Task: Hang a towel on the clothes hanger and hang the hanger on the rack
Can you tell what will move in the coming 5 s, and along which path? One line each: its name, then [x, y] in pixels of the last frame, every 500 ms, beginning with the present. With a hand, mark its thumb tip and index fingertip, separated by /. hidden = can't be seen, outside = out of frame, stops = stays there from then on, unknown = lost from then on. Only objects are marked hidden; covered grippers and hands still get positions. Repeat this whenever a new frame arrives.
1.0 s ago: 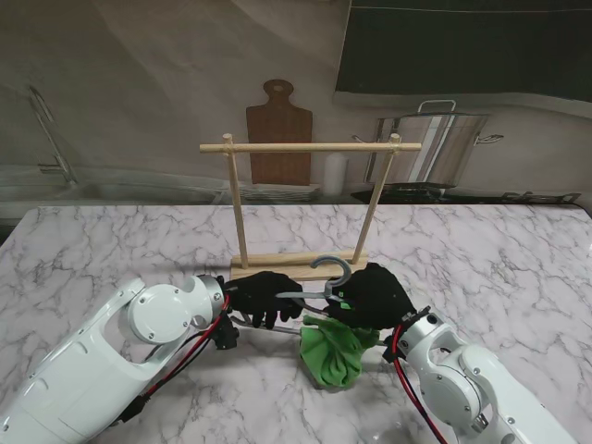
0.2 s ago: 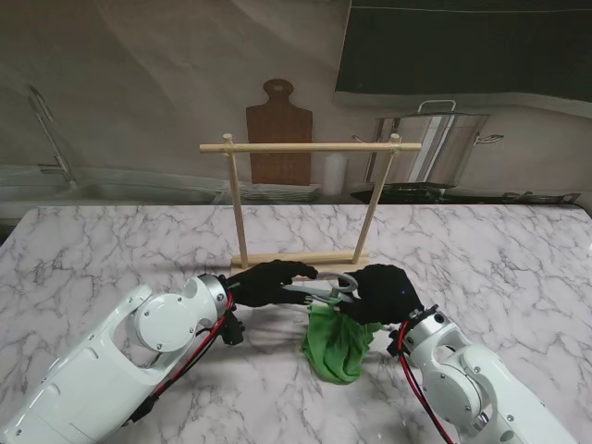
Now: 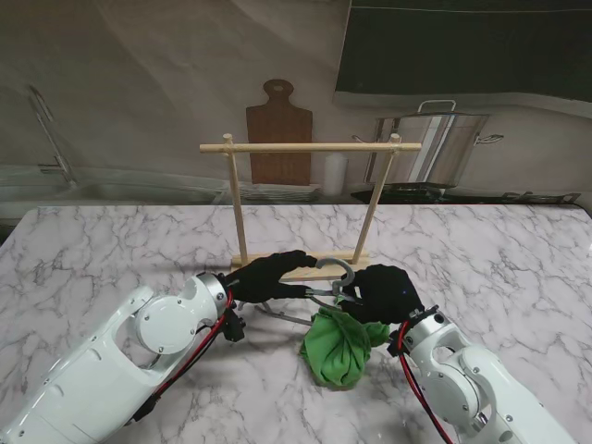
grey clothes hanger: [333, 303] [344, 290] [352, 259] [357, 220] [351, 195] [336, 184] [329, 182] [320, 183] [318, 186] [321, 190] [326, 195]
green towel: [339, 346] [343, 338] [351, 309] [358, 274] [349, 254] [335, 244] [329, 239] [321, 240] [318, 241] [321, 245] [329, 250]
left hand: [313, 292]/[318, 263] [297, 275]/[301, 244] [240, 264]/[239, 239] [225, 270]/[222, 258] [218, 274]/[214, 268] [216, 276]/[210, 270] stops
right hand: [339, 303]/[343, 288] [351, 290]/[356, 275] [364, 264]/[373, 248] [368, 227]/[378, 212] [358, 202]/[369, 188] [339, 189]/[351, 176] [330, 188]/[342, 176] [321, 189]/[333, 177] [310, 191]/[326, 179] [309, 194]/[329, 180] [334, 198]/[355, 183]

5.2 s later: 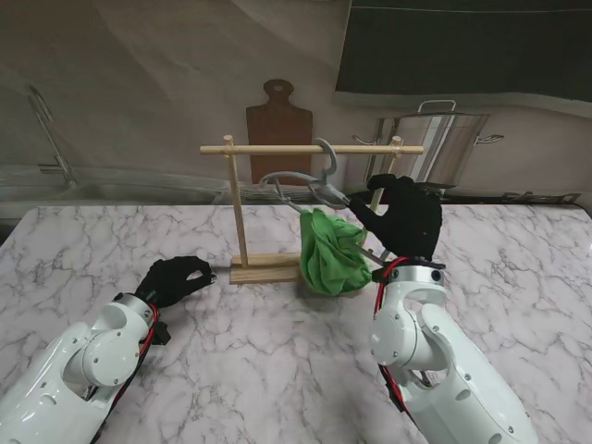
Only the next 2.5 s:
green towel: [333, 252] [313, 233] [311, 234] [316, 236] stops
left hand: [216, 277]/[210, 272] [216, 275]/[213, 264] [218, 271]/[216, 257] [221, 271]/[220, 256] [226, 273]/[226, 259] [230, 271]/[228, 257]
right hand: [347, 201]/[369, 185] [408, 210]/[428, 190] [306, 252]/[313, 217] [270, 274]/[268, 246] [319, 274]/[318, 255] [336, 267]/[335, 251]

